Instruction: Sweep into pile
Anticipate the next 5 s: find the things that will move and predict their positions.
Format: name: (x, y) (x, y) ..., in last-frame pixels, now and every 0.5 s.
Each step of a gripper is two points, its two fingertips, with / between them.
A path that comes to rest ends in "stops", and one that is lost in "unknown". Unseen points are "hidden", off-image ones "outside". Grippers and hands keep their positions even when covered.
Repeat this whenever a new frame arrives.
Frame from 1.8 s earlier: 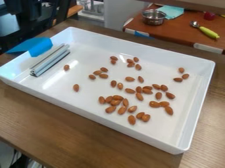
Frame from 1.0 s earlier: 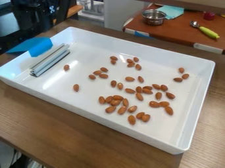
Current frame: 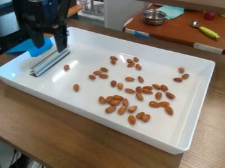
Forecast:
aluminum extrusion bar: (50, 60) (50, 60) (50, 60) (50, 60) (60, 66) (72, 74) (91, 83) (111, 93) (127, 102) (132, 100) (91, 54)
brown almonds: (134, 89) (134, 89) (134, 89) (134, 89) (134, 90) (134, 90) (136, 91) (138, 92) (142, 97) (143, 102) (143, 102)
white plastic tray: (111, 84) (111, 84) (111, 84) (111, 84) (111, 84) (111, 84) (111, 84) (111, 84) (110, 86) (109, 90) (109, 90)
black robot gripper: (39, 47)/(62, 52) (39, 52)/(60, 57) (39, 56)/(58, 63) (39, 60)/(57, 68) (49, 68)/(64, 76) (61, 76)/(72, 84) (79, 88)/(90, 96) (98, 99)/(110, 107) (113, 108)/(126, 117) (117, 106)/(132, 115) (76, 60)/(89, 67)

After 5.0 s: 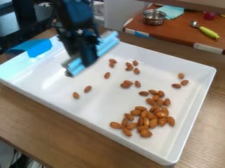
aluminum extrusion bar: (91, 54) (74, 55) (78, 66) (88, 79) (101, 88) (125, 100) (131, 106) (111, 78) (94, 61) (96, 61) (107, 66)
brown almonds: (143, 102) (143, 102) (143, 102) (143, 102) (144, 103) (147, 105) (153, 109) (156, 111) stops
black robot gripper: (76, 60)/(89, 67) (59, 61)/(72, 67) (64, 72)/(76, 79) (75, 85)/(86, 92) (88, 93)/(99, 100) (113, 105)/(123, 113) (118, 110)/(129, 119) (99, 82)/(110, 89) (83, 65)/(94, 71) (86, 65)/(96, 71) (97, 71)/(107, 78)

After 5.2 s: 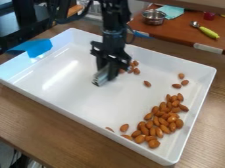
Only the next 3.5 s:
aluminum extrusion bar: (111, 68) (130, 76) (148, 84) (156, 86) (156, 84) (100, 61) (53, 50) (53, 60)
brown almonds: (156, 111) (159, 113) (161, 114) (164, 116) (166, 117) stops
black robot gripper: (102, 74)/(111, 80) (120, 82)/(130, 89) (139, 90)/(149, 97) (145, 92)/(155, 99) (144, 90)/(154, 98) (88, 65)/(98, 71) (41, 54)/(52, 60) (33, 51)/(51, 59)

